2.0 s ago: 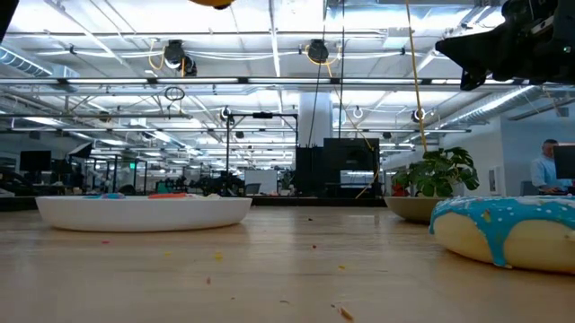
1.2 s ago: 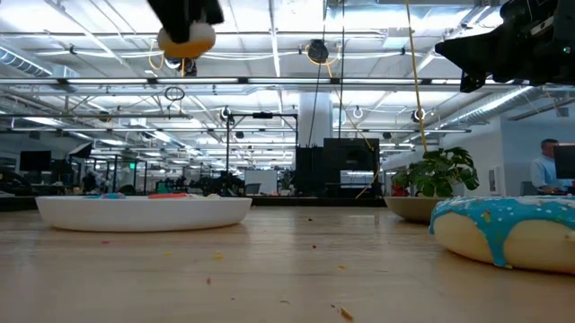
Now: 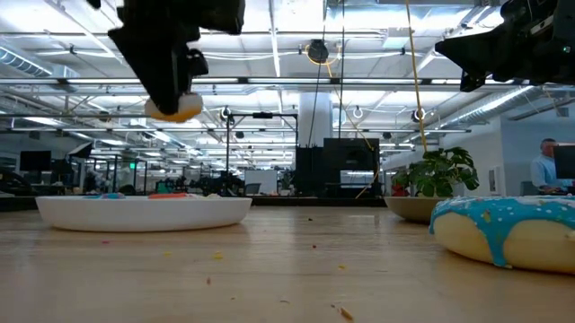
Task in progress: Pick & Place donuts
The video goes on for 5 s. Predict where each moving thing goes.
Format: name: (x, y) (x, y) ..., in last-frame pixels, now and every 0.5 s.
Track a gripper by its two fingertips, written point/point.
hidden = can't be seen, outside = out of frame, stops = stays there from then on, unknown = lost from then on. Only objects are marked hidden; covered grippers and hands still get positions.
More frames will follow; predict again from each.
small white-iced donut: (173, 106) (165, 169) (162, 178) (160, 188) (160, 200) (160, 206) hidden hidden hidden hidden hidden
robot's left gripper: (186, 126)/(176, 120) (180, 185)/(170, 182) (173, 200)/(163, 199) (177, 198)/(166, 198) (163, 224)/(149, 228) (160, 225)/(133, 231) (177, 174)/(149, 173) (173, 161)/(166, 160) (173, 160)/(173, 160) (169, 154)/(169, 154) (195, 55)/(195, 54)

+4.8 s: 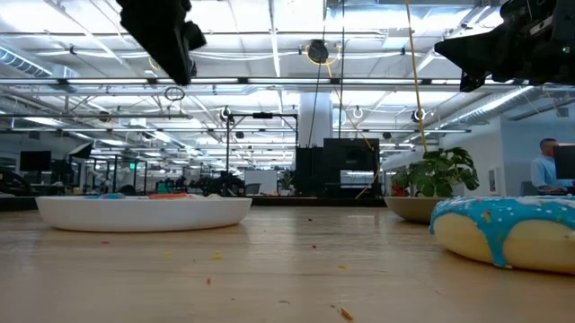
robot's left gripper: (191, 86)/(191, 85) (189, 31)/(189, 31) (169, 61)/(168, 60) (160, 91)/(160, 91) (166, 95)/(165, 95) (167, 95)/(167, 95) (166, 88)/(166, 89) stops
robot's right gripper: (441, 49)/(441, 49) (441, 48)/(441, 48) (441, 50)/(441, 50) (437, 62)/(437, 62) (438, 42)/(438, 42) outside outside outside outside outside outside

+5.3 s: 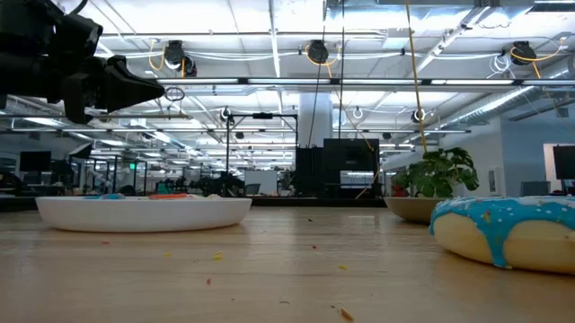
chocolate-iced donut: hidden hidden hidden hidden hidden hidden hidden hidden (573, 16) (573, 0) (560, 3)
robot's right gripper: outside outside outside outside outside outside outside outside outside outside (572, 16)/(570, 19)

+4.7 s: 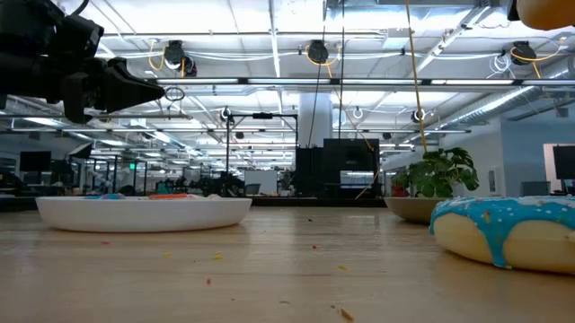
chocolate-iced donut: (573, 0) (551, 5) (522, 0) (461, 44) (435, 67) (432, 78) (429, 85) (434, 100) (447, 133) (452, 165) (456, 188)
robot's right gripper: outside (549, 22)/(548, 25) (521, 10)/(519, 14) (442, 65)/(442, 66) (422, 77)/(423, 77) (432, 82)/(433, 82) (423, 84)/(424, 85) (422, 85)/(423, 86) (433, 120)/(433, 120) (444, 160)/(444, 160) (443, 177)/(444, 177)

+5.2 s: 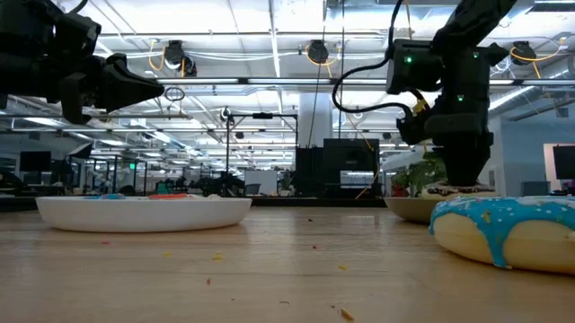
robot's right gripper: (444, 182)/(445, 182) (447, 195)/(448, 195) (445, 195)/(447, 195) (444, 195)/(446, 194) (439, 189)/(443, 188) (453, 186)/(456, 184) (440, 168)/(444, 165) (439, 150)/(442, 149) (428, 115)/(428, 115) (430, 113)/(430, 113) (416, 98)/(416, 98)

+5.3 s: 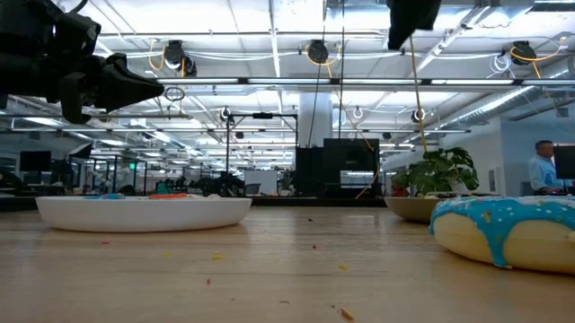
blue-iced donut with sprinkles: (519, 233) (519, 233) (519, 233) (519, 233) (519, 233) (519, 233) (519, 233) (519, 232) (519, 226) (478, 107) (447, 18)
robot's right gripper: (393, 45)/(393, 45) (432, 19)/(432, 19) outside/(438, 16) outside/(423, 52) (495, 53)/(441, 93) (492, 123)/(441, 136) (492, 178)/(442, 180) (493, 212)/(445, 206) (506, 234)/(465, 229) (428, 139)/(425, 140) (422, 15)/(421, 17)

